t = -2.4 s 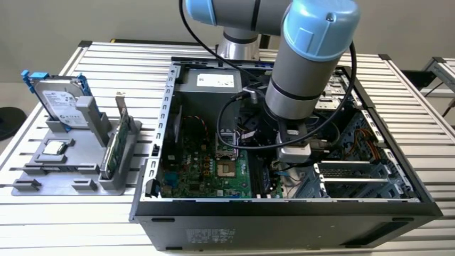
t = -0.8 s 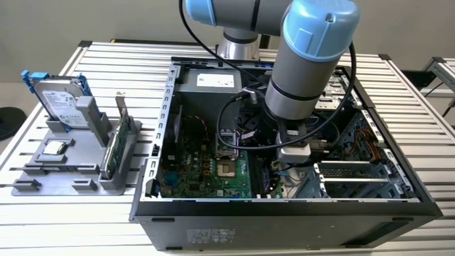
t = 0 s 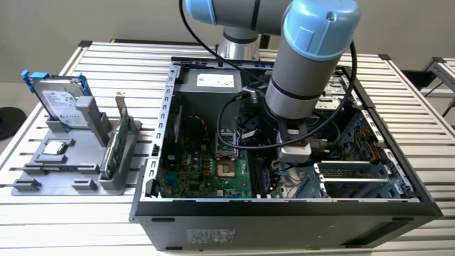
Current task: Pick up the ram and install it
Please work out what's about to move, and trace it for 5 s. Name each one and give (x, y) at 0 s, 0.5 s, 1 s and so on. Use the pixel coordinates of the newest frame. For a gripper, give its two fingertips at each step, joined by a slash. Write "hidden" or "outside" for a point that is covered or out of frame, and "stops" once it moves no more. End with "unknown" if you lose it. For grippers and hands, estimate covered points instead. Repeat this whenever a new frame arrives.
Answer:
gripper: (266, 163)/(266, 163) (266, 163)/(266, 163) (267, 163)/(267, 163) (267, 163)/(267, 163) (267, 163)/(267, 163) (267, 164)/(267, 164) (267, 164)/(267, 164) (254, 161)/(282, 162) (248, 160)/(288, 161) stops

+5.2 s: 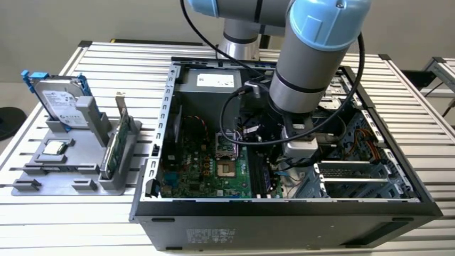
gripper: (249, 156)/(290, 157) (250, 154)/(291, 155) (269, 157)/(269, 157) stops

